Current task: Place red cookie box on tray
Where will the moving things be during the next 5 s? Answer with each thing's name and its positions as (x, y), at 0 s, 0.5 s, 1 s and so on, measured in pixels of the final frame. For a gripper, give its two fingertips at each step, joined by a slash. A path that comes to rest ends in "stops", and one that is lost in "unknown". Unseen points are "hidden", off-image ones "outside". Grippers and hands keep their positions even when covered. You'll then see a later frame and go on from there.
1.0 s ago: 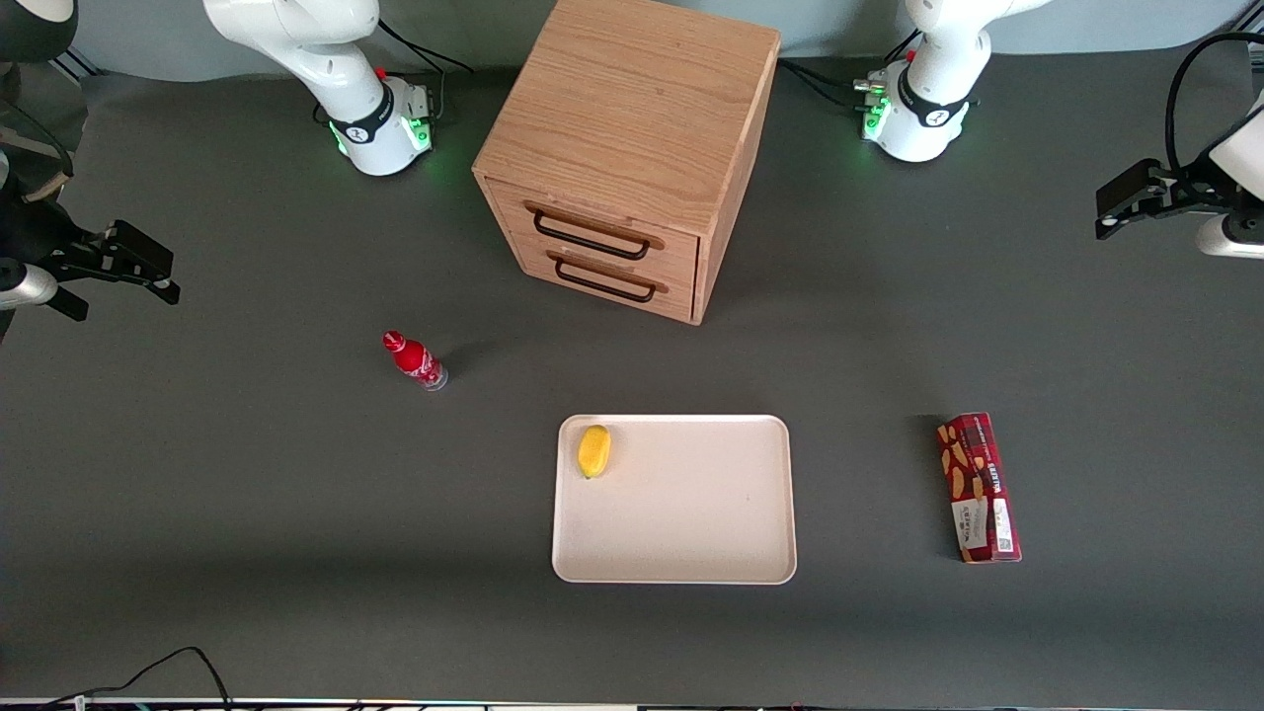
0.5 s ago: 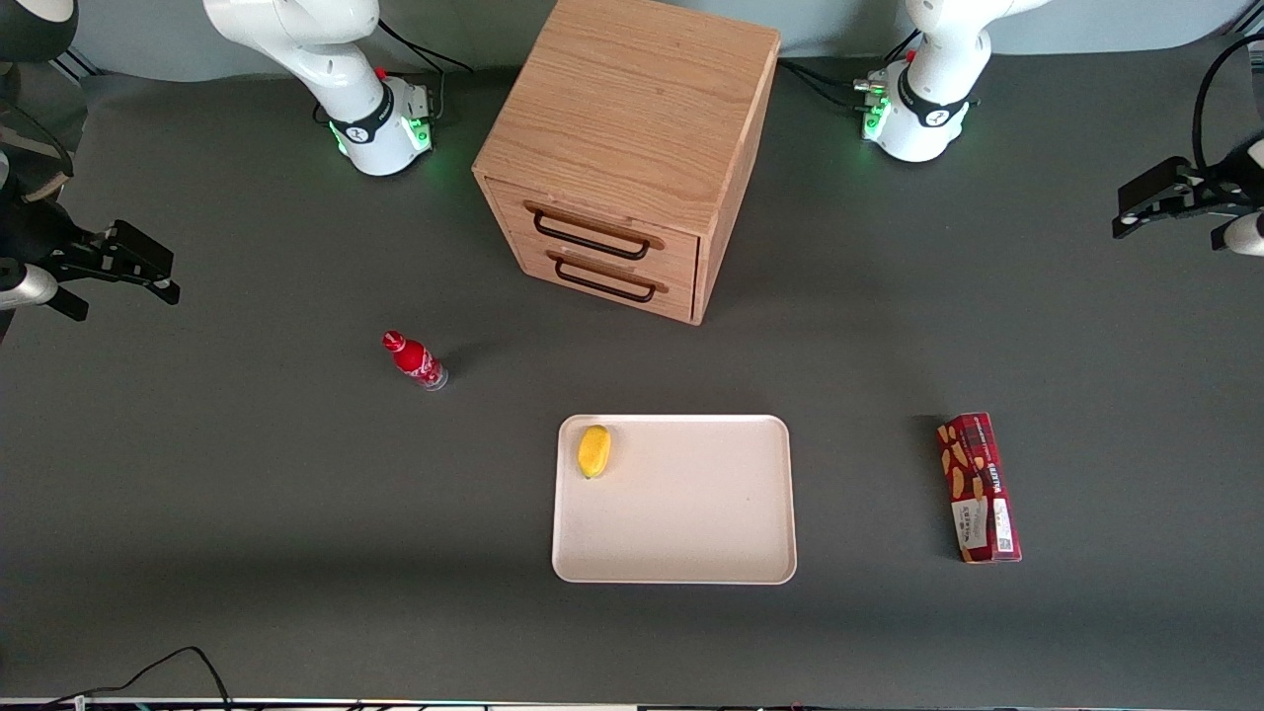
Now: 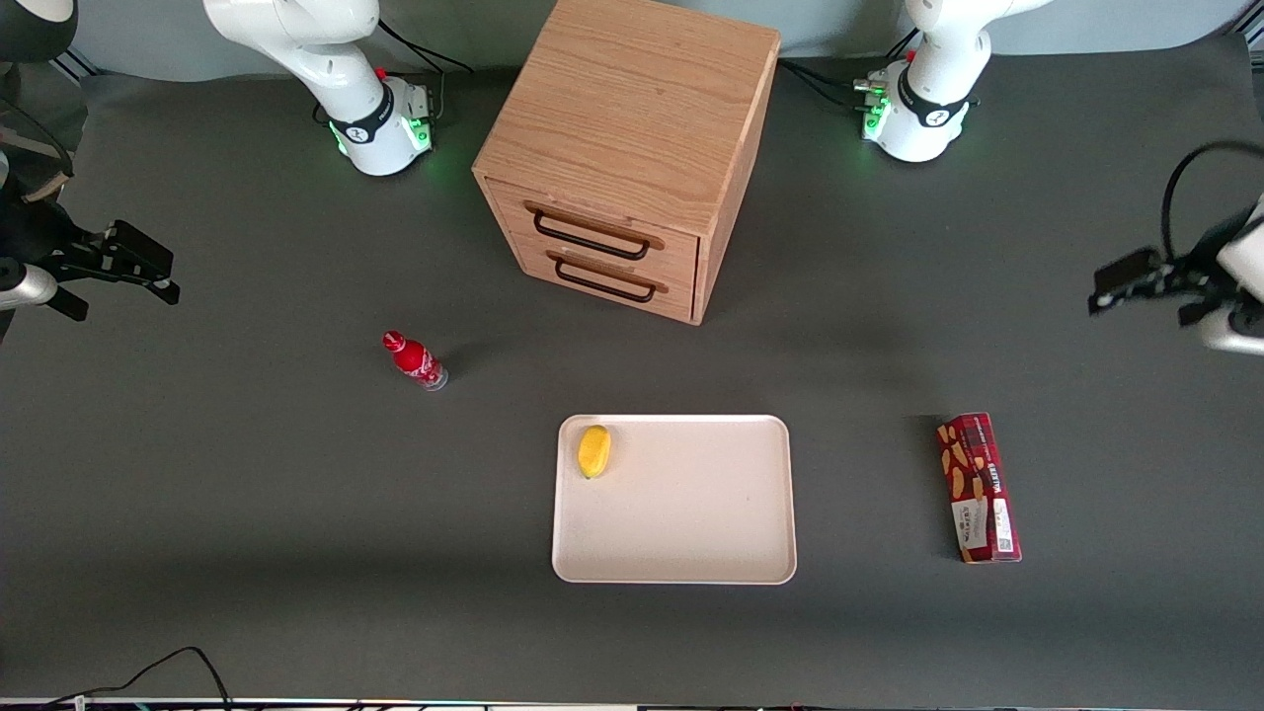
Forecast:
red cookie box: (980, 488) (980, 488) (980, 488) (980, 488) (998, 478) (966, 423) (846, 406) (770, 447) (751, 465) stops
gripper: (1093, 307)/(1177, 318) (1022, 455)/(1092, 460) (981, 499)/(1042, 498) (961, 495)/(1007, 496) (991, 494)/(1000, 494) (991, 426)/(1000, 425) (833, 420)/(842, 418) (768, 463)/(776, 462) (744, 475)/(751, 475) (736, 486)/(775, 482) (809, 472)/(876, 464)

